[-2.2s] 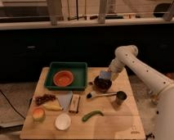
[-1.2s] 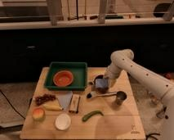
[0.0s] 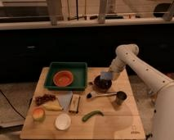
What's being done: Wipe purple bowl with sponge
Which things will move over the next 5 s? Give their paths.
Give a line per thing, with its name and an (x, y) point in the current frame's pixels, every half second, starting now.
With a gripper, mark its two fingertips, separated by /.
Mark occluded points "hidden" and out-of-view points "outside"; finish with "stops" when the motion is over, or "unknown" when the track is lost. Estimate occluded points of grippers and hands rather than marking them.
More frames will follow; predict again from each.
blue sponge: (106, 76) (100, 77) (101, 82) (108, 82) (106, 78) (100, 78) (102, 83) (103, 80) (104, 78) (99, 79) (94, 82)
robot's right gripper: (110, 78)/(110, 77) (104, 78)/(103, 77) (105, 83)/(104, 82) (113, 85)/(112, 84) (111, 80)/(110, 79) (103, 79)/(103, 78) (106, 84)/(105, 83) (111, 83)/(110, 82) (109, 80)/(109, 79) (102, 79)/(102, 78) (98, 83)/(97, 82)

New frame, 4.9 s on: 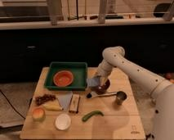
blue sponge: (94, 82) (98, 81) (103, 79) (101, 77) (97, 82) (102, 82) (106, 80) (102, 78) (99, 78) (100, 79) (101, 79)
robot's right gripper: (97, 83)/(96, 82) (105, 85)/(104, 84) (108, 81)/(107, 80) (104, 78)/(103, 77) (100, 82)/(99, 81) (107, 85)/(106, 84) (110, 81)/(109, 80) (104, 77)/(104, 76) (103, 80)/(102, 79) stops

